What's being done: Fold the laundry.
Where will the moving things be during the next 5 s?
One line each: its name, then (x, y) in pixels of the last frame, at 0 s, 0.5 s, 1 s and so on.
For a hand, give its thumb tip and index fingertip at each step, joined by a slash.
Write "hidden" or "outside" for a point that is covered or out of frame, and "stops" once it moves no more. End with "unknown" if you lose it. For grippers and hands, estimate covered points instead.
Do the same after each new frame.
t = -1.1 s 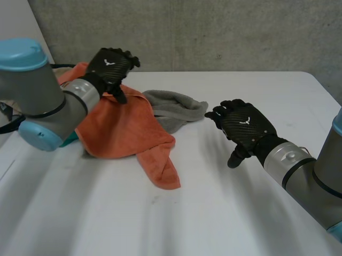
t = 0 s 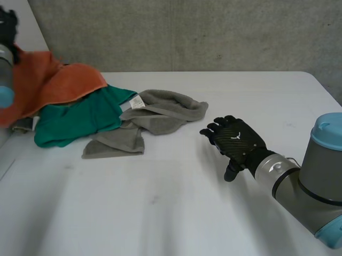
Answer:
gray towel: (148, 121) (148, 121) (157, 124) (183, 145) (199, 168) (199, 167) (198, 164) (182, 148) (206, 89) (210, 138) (209, 140)
left robot hand: (16, 61)/(15, 29) (143, 116)/(164, 78) (172, 112)/(181, 98) (171, 113)/(185, 83) (144, 138)/(159, 94) (168, 158)/(181, 121) (139, 133)/(149, 111) (88, 86)/(100, 68) outside (112, 112)/(118, 101) (107, 117)/(114, 104)
right robot hand: (228, 179)/(201, 132) (233, 180)/(206, 133) (244, 167)/(220, 120) (253, 163)/(230, 116) (257, 176)/(226, 132) (269, 165)/(236, 123) (261, 148)/(233, 107) (218, 138)/(207, 123) (270, 79)/(261, 61) (265, 157)/(243, 128) (281, 145)/(254, 120)

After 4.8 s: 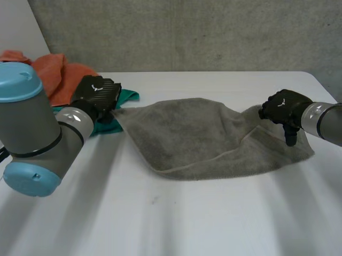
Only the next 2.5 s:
gray towel: (209, 140) (208, 139) (208, 139) (211, 188) (192, 63) (192, 90)
left robot hand: (110, 118)/(117, 105) (103, 117)/(109, 103) (99, 122)/(105, 109) (83, 188)/(99, 172) outside (92, 177)/(103, 166)
right robot hand: (291, 144)/(261, 116) (266, 146)/(243, 125) (273, 142)/(261, 132) (326, 196)/(308, 184) (320, 80)/(310, 66) (312, 119)/(300, 107)

